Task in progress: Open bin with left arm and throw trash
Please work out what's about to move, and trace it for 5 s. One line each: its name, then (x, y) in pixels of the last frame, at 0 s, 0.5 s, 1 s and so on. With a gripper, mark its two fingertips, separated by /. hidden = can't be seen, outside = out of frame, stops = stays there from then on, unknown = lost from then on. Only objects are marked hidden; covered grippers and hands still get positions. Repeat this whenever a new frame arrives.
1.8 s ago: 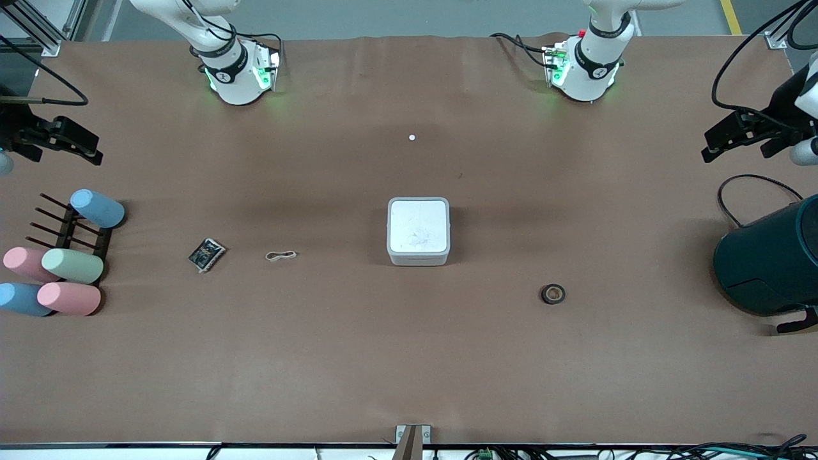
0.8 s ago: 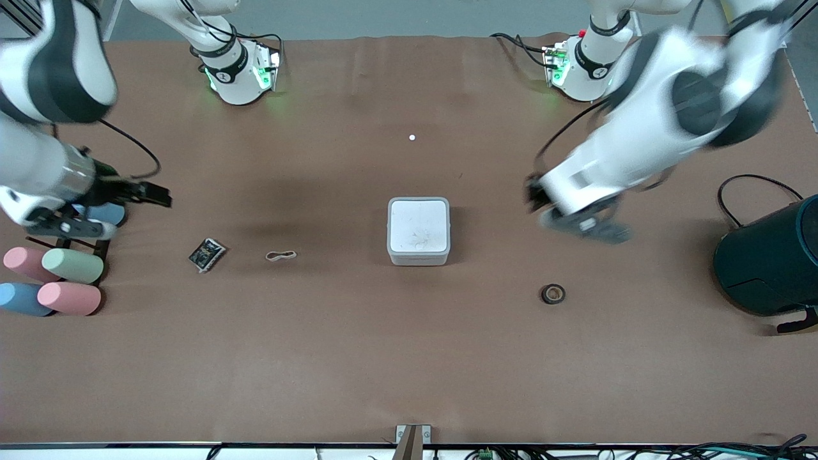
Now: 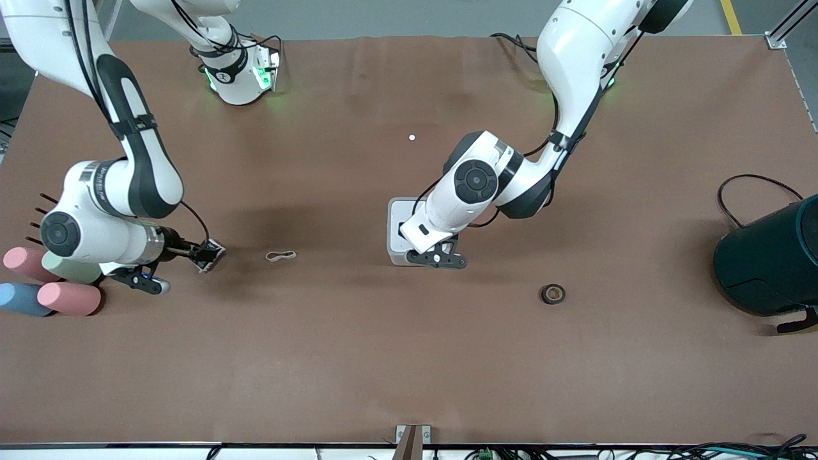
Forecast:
small black packet: (207, 254) (207, 254) (208, 254) (209, 254) (213, 250) (294, 237) (362, 232) (404, 233) (407, 236) stops
robot's left gripper: (416, 244)/(417, 244) (422, 244)/(422, 244) (528, 271)/(535, 272) (536, 295)/(567, 303) (534, 289)/(568, 299) (545, 293)/(564, 298) (532, 291)/(553, 296) (488, 272)/(507, 274) (461, 257)/(480, 258) (445, 246)/(463, 246) (429, 236)/(447, 236)
robot's right gripper: (183, 243)/(213, 254) (189, 246)/(214, 261) (192, 248)/(216, 265) (201, 252)/(216, 263) (203, 248)/(211, 256) (285, 239)/(294, 247) (375, 233)/(384, 241) (398, 228)/(404, 237) (403, 227)/(410, 240) (399, 222)/(411, 246) (351, 229)/(361, 254)

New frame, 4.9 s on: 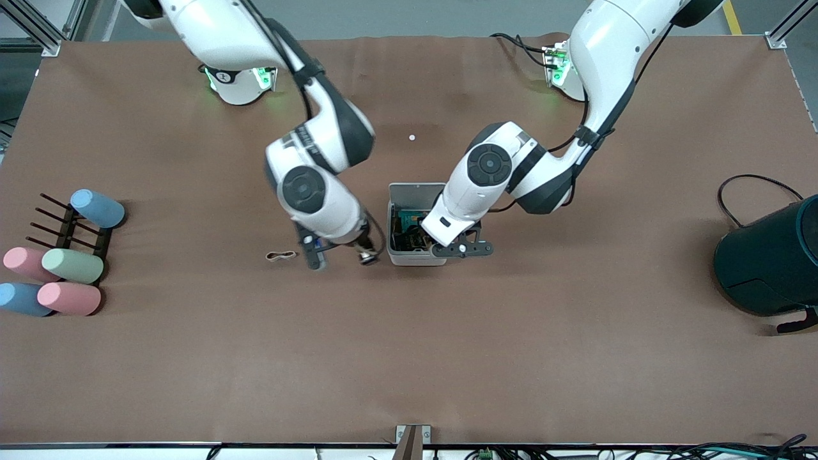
pale rubber band: (281, 256) (281, 256) (281, 256) (281, 256) (281, 256) (303, 252) (349, 244) (395, 235) (408, 233) stops
robot's left gripper: (430, 237)/(448, 237) (430, 240)/(459, 240) (489, 266)/(528, 262) (591, 249)/(638, 248) (674, 173)/(727, 169) (707, 160)/(763, 158) (725, 167)/(781, 163) stops
robot's right gripper: (362, 229)/(372, 254) (287, 235)/(300, 259) (275, 242)/(285, 266) (275, 248)/(281, 263) (281, 252)/(282, 256) (304, 261)/(304, 263) (366, 254)/(366, 256) (395, 236)/(395, 238) (404, 233)/(405, 235) stops

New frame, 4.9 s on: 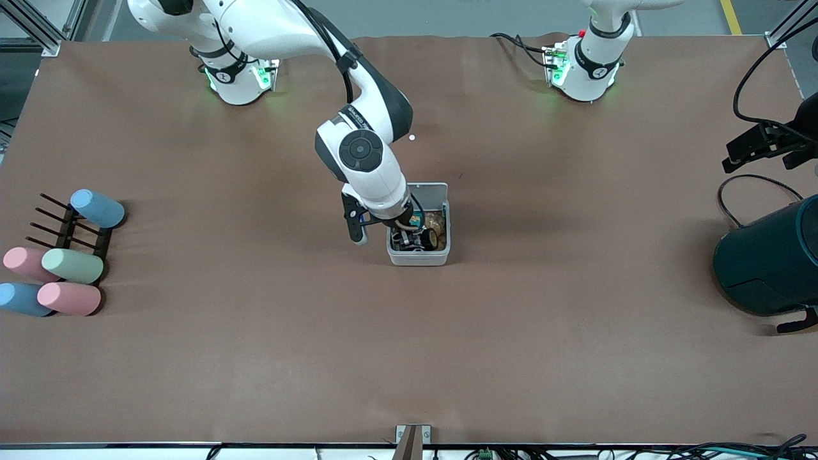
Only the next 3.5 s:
robot's right gripper: (407, 229)/(410, 237) (407, 234)/(409, 244) (377, 244)/(379, 255) (245, 224)/(249, 235) (115, 176)/(126, 186) (68, 156)/(105, 163) (52, 165)/(102, 166) (56, 163)/(107, 162)

